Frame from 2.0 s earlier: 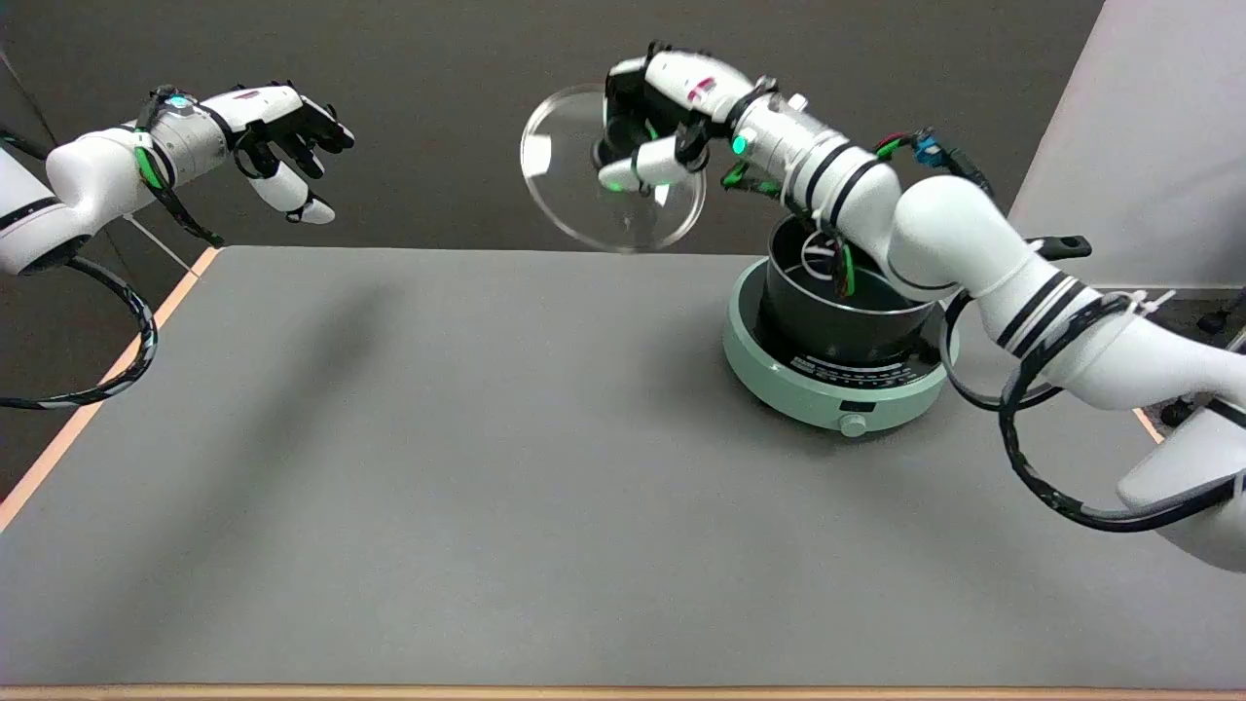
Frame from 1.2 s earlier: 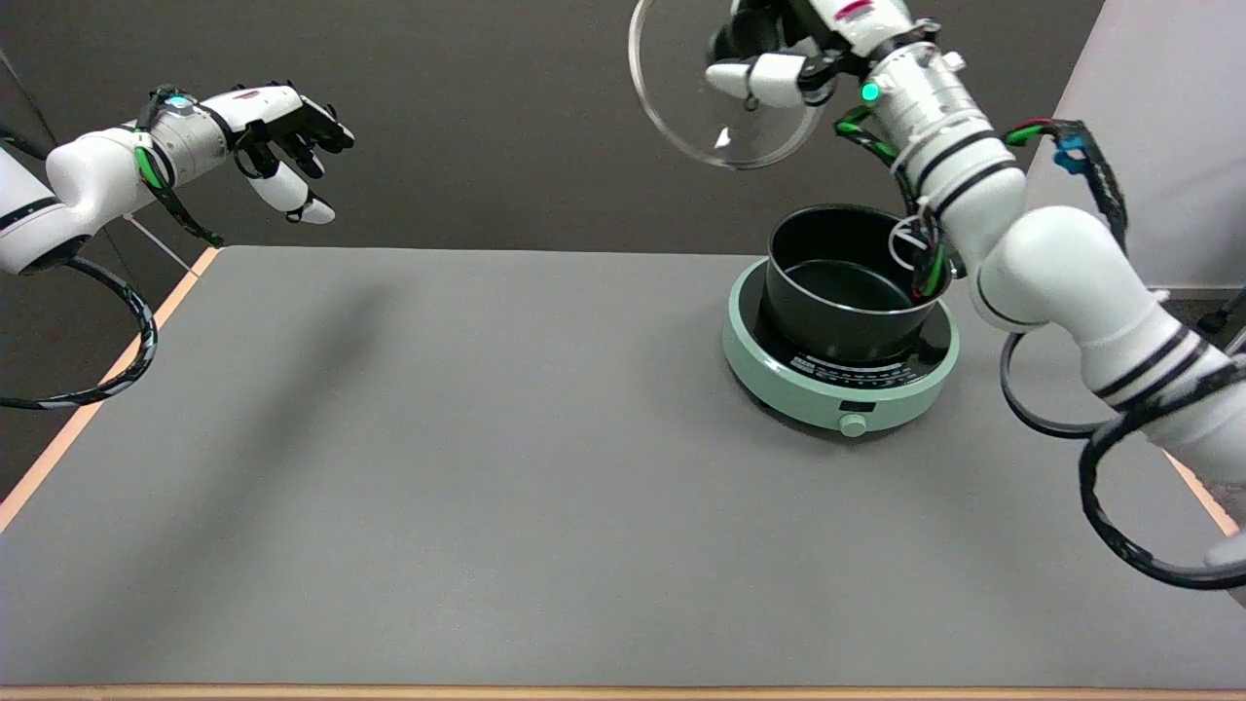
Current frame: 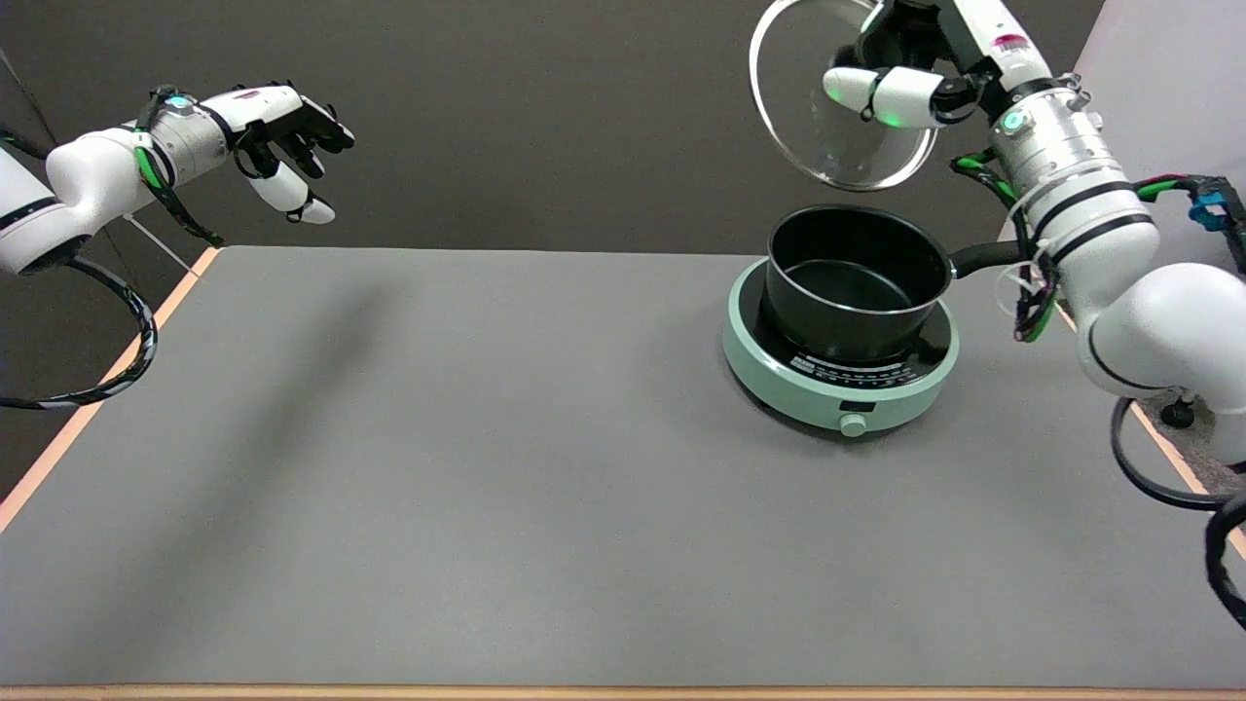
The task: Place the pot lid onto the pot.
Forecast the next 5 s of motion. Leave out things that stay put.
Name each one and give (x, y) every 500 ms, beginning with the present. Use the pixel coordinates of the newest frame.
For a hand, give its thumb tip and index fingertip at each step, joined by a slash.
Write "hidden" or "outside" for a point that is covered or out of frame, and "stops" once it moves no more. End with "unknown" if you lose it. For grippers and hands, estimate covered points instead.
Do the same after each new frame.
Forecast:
glass pot lid: (845, 90) (862, 109) (853, 166) (864, 205) (876, 220) (875, 235) (869, 232) (848, 227) (842, 232) (848, 238) (855, 245)
right robot hand: (827, 82)/(862, 51) (851, 101)/(884, 72) (841, 152)/(868, 127) (850, 192)/(875, 168) (860, 206)/(884, 183) (859, 222)/(881, 196) (854, 220)/(874, 195) (831, 215)/(852, 192) (824, 221)/(844, 196) (831, 227)/(851, 201) (837, 236)/(859, 206)

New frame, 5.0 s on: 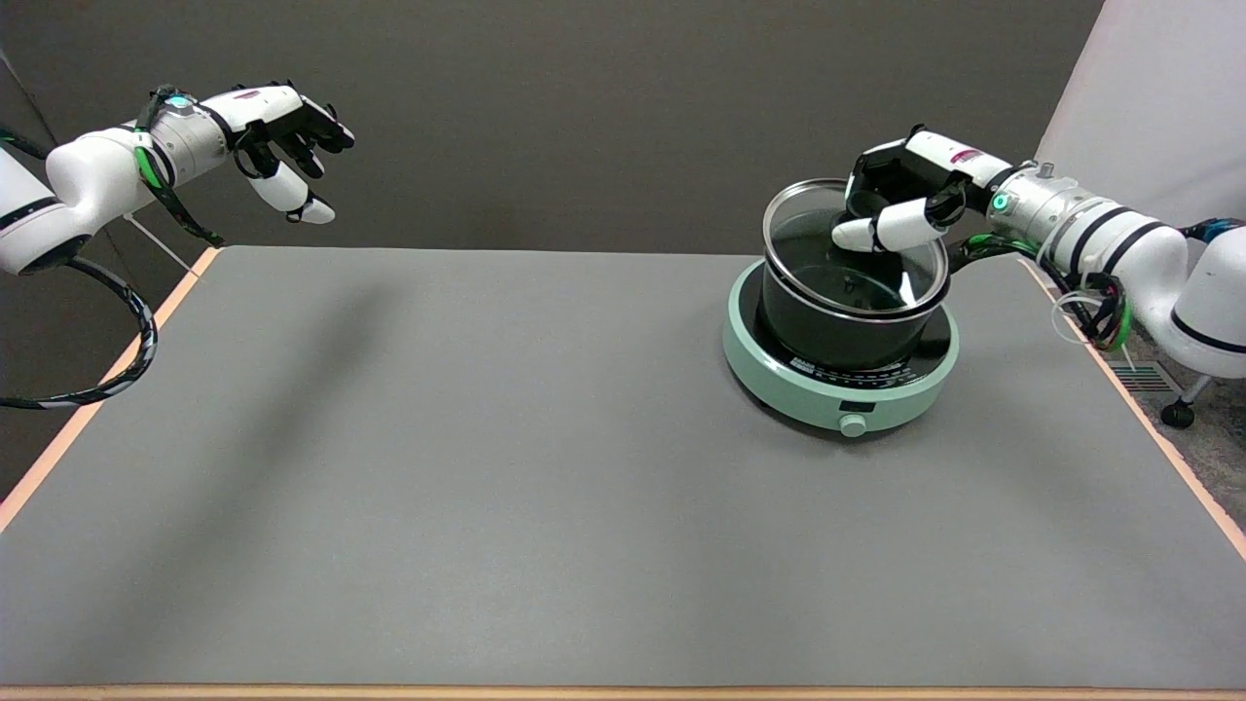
right robot hand: (837, 236)/(859, 206) (835, 241)/(859, 212) (839, 245)/(841, 203) (839, 230)/(831, 189) (843, 230)/(831, 191) (853, 234)/(844, 193) (861, 232)/(852, 191) (856, 233)/(847, 192) (851, 235)/(841, 192) (848, 239)/(836, 189) (831, 204)/(843, 142)

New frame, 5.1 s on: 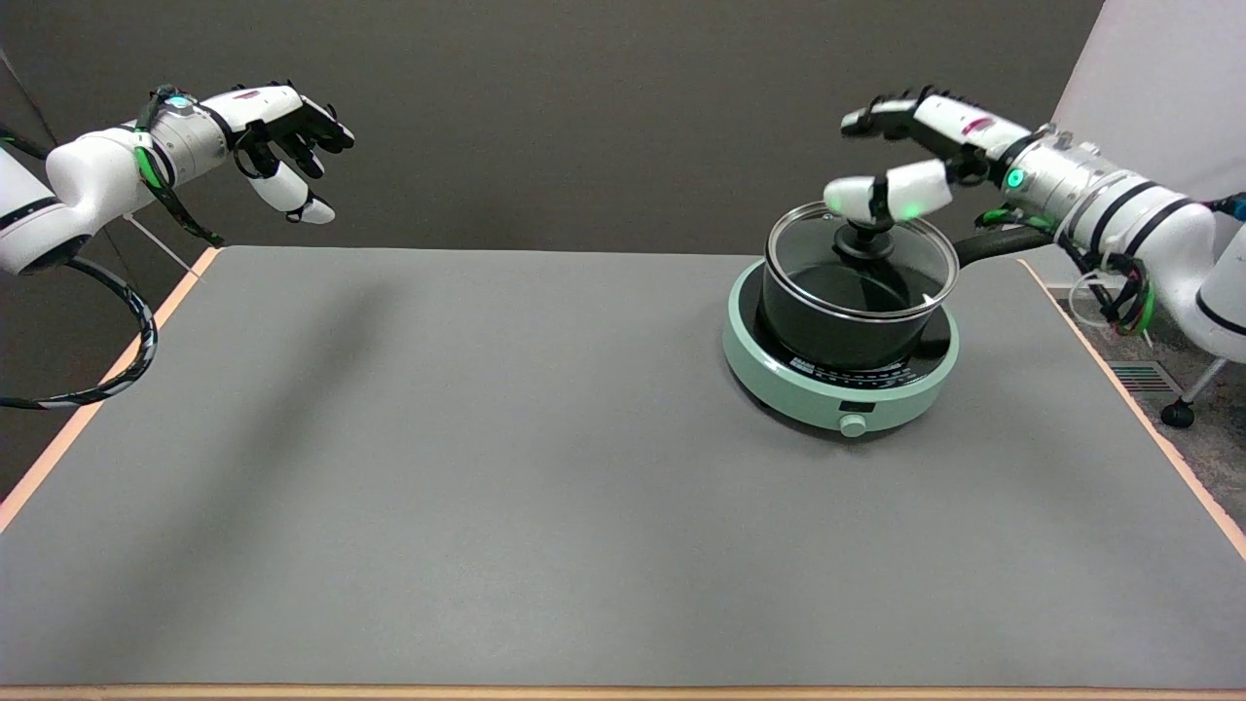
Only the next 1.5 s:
right robot hand: (827, 195)/(845, 130) (864, 68)/(890, 8) (933, 69)/(944, 29) (1002, 70)/(998, 50)

